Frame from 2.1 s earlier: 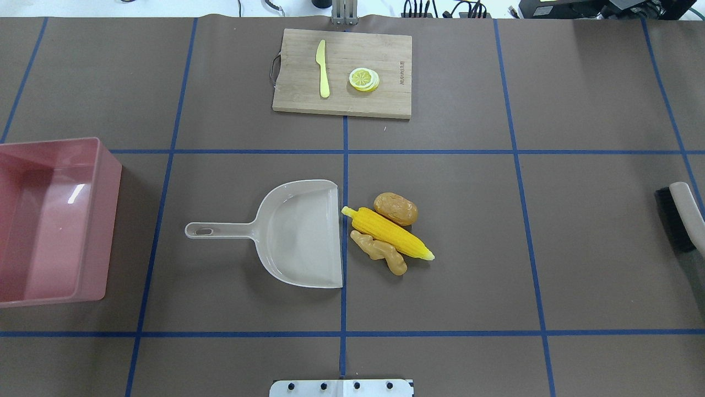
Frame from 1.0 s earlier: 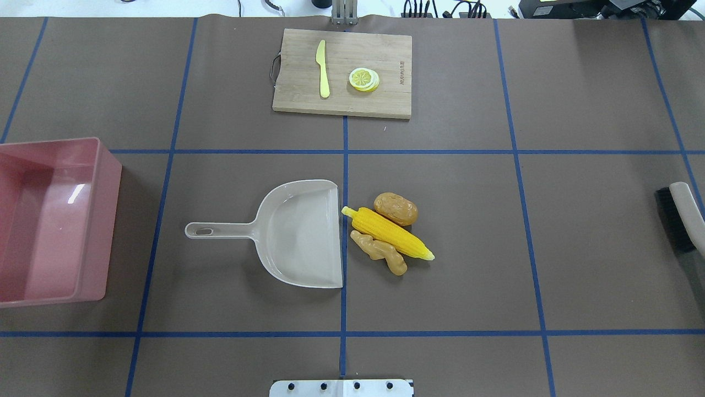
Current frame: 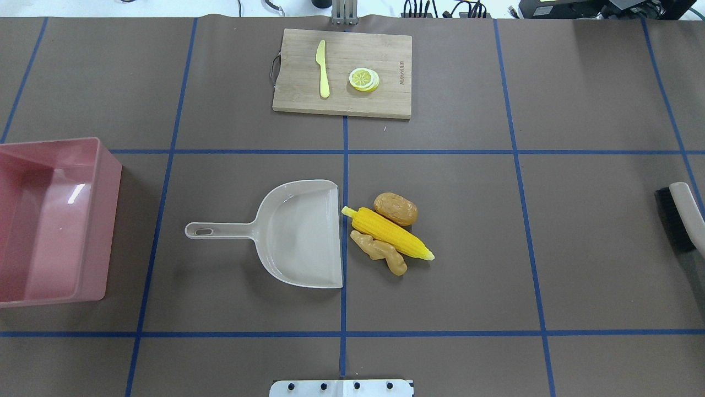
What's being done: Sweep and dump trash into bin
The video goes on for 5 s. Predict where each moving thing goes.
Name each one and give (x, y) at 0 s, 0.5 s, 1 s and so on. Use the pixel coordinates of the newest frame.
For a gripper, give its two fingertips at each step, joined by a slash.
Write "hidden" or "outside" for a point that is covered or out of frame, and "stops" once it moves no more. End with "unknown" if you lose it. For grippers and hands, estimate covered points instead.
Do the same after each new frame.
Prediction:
robot's left gripper: outside outside/(16, 159) (93, 114)/(114, 142) (152, 112)/(166, 147) (193, 120)/(199, 161) (203, 133)/(201, 177) (226, 155)/(218, 202) (247, 188)/(241, 234) (237, 199)/(233, 243) (235, 203)/(232, 245) (243, 214)/(241, 255)
robot's right gripper: outside outside outside outside outside outside (700, 235)/outside outside outside outside outside

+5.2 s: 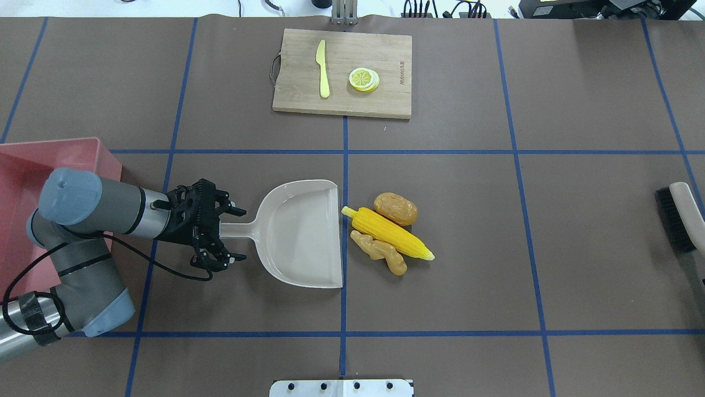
yellow corn cob: (389, 233) (389, 233) (389, 233) (389, 233) (389, 233) (389, 233) (389, 233) (384, 231) (365, 230) (346, 230) (321, 228)
brown potato: (395, 208) (395, 208) (395, 208) (395, 208) (395, 208) (395, 208) (395, 208) (394, 208) (385, 201) stops
ginger root: (379, 253) (379, 253) (379, 253) (379, 253) (379, 253) (379, 253) (379, 253) (379, 253) (365, 272) (348, 287) (335, 299)
beige hand brush with black bristles: (692, 234) (688, 234) (666, 238) (626, 236) (573, 245) (516, 240) (469, 248) (435, 266) (401, 277) (372, 281) (347, 282)
robot's left gripper: (247, 217)/(246, 258) (254, 217)/(254, 257) (257, 215)/(256, 255) stops
robot's right gripper: outside outside (693, 297)/(703, 296) (644, 293)/(654, 292) (587, 301)/(598, 300) (522, 296)/(534, 296) (472, 307)/(485, 307) (439, 325)/(452, 325) (400, 332)/(413, 332) (367, 342)/(381, 342) (342, 340)/(356, 340)

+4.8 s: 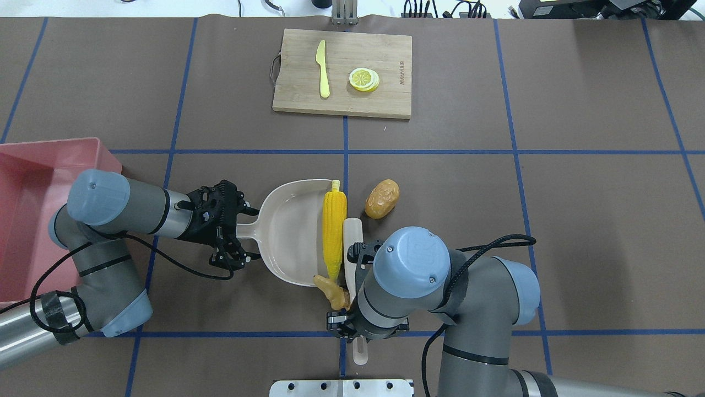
yellow corn cob: (334, 230) (304, 224) (304, 224) (304, 224) (304, 224) (304, 224) (304, 224) (300, 224) (294, 225) (292, 226) hidden
brown potato: (382, 198) (382, 198) (382, 198) (382, 198) (382, 198) (381, 199) (359, 203) (337, 205) (324, 205) hidden hidden
ginger root: (337, 296) (331, 304) stops
beige hand brush with black bristles: (355, 283) (332, 280) (325, 265) (366, 222) (395, 206) (411, 206) (382, 221) (355, 232) (334, 234) (318, 235) (303, 238)
robot's right gripper: (350, 341)/(363, 341) (324, 338)/(338, 338) (312, 323)/(326, 324) (350, 279)/(365, 280) (414, 247)/(427, 247) (411, 257)/(424, 257) (380, 272)/(393, 271) (352, 289)/(366, 289) (324, 290)/(337, 290) (310, 294)/(324, 294) (291, 297)/(305, 297)

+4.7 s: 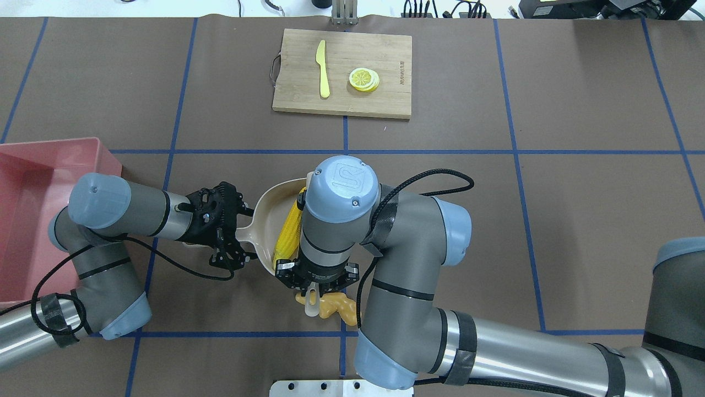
beige dustpan: (286, 232) (286, 232) (286, 232) (286, 232) (285, 232) (285, 231) (285, 230) (283, 231) (275, 235) (263, 243) (255, 251)
yellow corn cob: (292, 226) hidden (302, 223) (302, 223) (301, 223) (301, 223) (298, 221) hidden hidden (277, 235) (272, 240)
brown potato: hidden hidden (340, 210) (340, 210) (355, 208) (342, 205) (326, 205) hidden hidden (374, 213) (384, 223)
beige hand brush with black bristles: (313, 236) (297, 239) (359, 209) (413, 196) (390, 226) (363, 245) (338, 249) (308, 248) (301, 232) (330, 199) (379, 184)
robot's left gripper: (259, 217)/(259, 256) (259, 219)/(259, 255) (260, 223)/(260, 252) (261, 230)/(261, 246) (260, 232)/(260, 243) (260, 234)/(260, 240) (260, 236)/(260, 237) (258, 236)/(258, 237) (247, 238)/(247, 239) (235, 242)/(235, 243) (226, 241)/(226, 242)
robot's right gripper: (303, 295)/(317, 296) (285, 296)/(300, 297) (325, 257)/(340, 258) (414, 253)/(427, 252) (394, 283)/(406, 281) (363, 304)/(376, 302) (334, 310)/(347, 309) (298, 307)/(312, 306) (281, 295)/(297, 295) (324, 261)/(339, 261) (375, 242)/(389, 242)

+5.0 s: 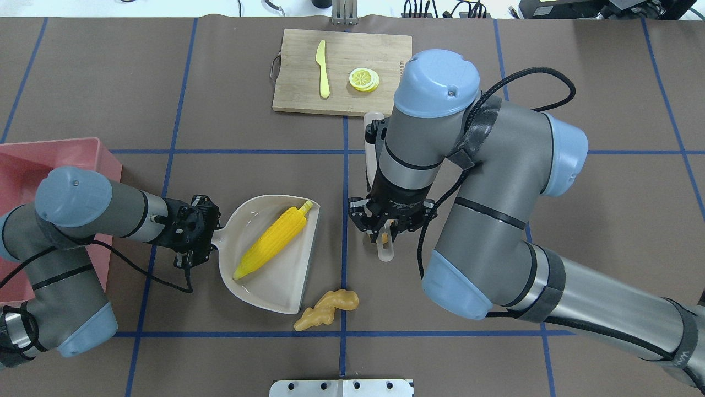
beige dustpan: (256, 250) (250, 254) (247, 255) (249, 252) (257, 234) (265, 217) (273, 209) (274, 209) (273, 210) hidden hidden
yellow corn cob: (272, 239) (266, 243) (264, 244) (265, 241) (273, 224) (281, 207) (289, 199) (294, 205) (289, 204) hidden hidden
brown potato: (384, 223) (384, 223) (384, 223) (384, 223) (382, 223) (373, 223) (350, 222) (324, 227) (296, 237) hidden hidden
beige hand brush with black bristles: (378, 183) (399, 201) (411, 220) (424, 236) (418, 253) (405, 265) (376, 264) (346, 261) (313, 255) (282, 250) (253, 244)
robot's left gripper: (227, 241)/(227, 242) (220, 242)/(219, 242) (216, 244)/(216, 245) (218, 241)/(217, 241) (224, 224)/(224, 225) (234, 203)/(234, 204) (242, 196)/(242, 197) stops
robot's right gripper: (373, 242)/(387, 242) (399, 256)/(413, 256) (409, 283)/(423, 282) (424, 294)/(438, 293) (423, 314)/(437, 313) (408, 325)/(422, 323) (378, 322)/(391, 321) (341, 317)/(355, 316) (304, 311)/(318, 312) (274, 309)/(289, 310) (244, 305)/(259, 307)

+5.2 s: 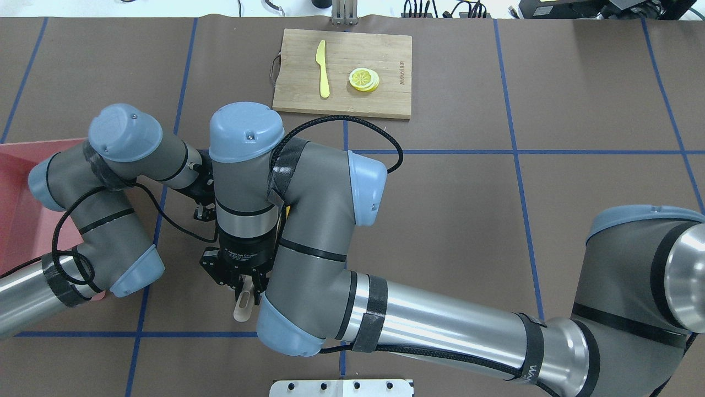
beige dustpan: hidden hidden (265, 219) (264, 221) (263, 224) (263, 227) (262, 232) (261, 234) (260, 235) stops
yellow corn cob: (284, 203) (283, 204) (281, 210) (282, 211) (281, 214) (283, 218) (281, 222) (279, 225) (277, 226) stops
brown potato: hidden hidden (279, 246) (278, 249) (276, 253) (274, 258) (271, 262) stops
beige hand brush with black bristles: (248, 237) (261, 246) (311, 259) (343, 268) (352, 288) (359, 292) (389, 291) (400, 305) (402, 326) (394, 341) (386, 344)
robot's left gripper: (240, 201)/(239, 202) (238, 204)/(238, 204) (239, 207)/(238, 207) (238, 210)/(238, 211) (236, 212)/(235, 213) (238, 214)/(237, 215) (237, 217)/(237, 217) (234, 219)/(234, 219) (232, 220)/(231, 220) (231, 220)/(231, 221) (235, 230)/(234, 231)
robot's right gripper: (240, 302)/(255, 304) (246, 310)/(262, 312) (302, 322)/(318, 325) (339, 331)/(355, 334) (345, 348)/(360, 351) (353, 357)/(369, 359) (379, 343)/(396, 343) (443, 385)/(459, 378) outside/(466, 391) outside/(452, 389) outside/(447, 388)

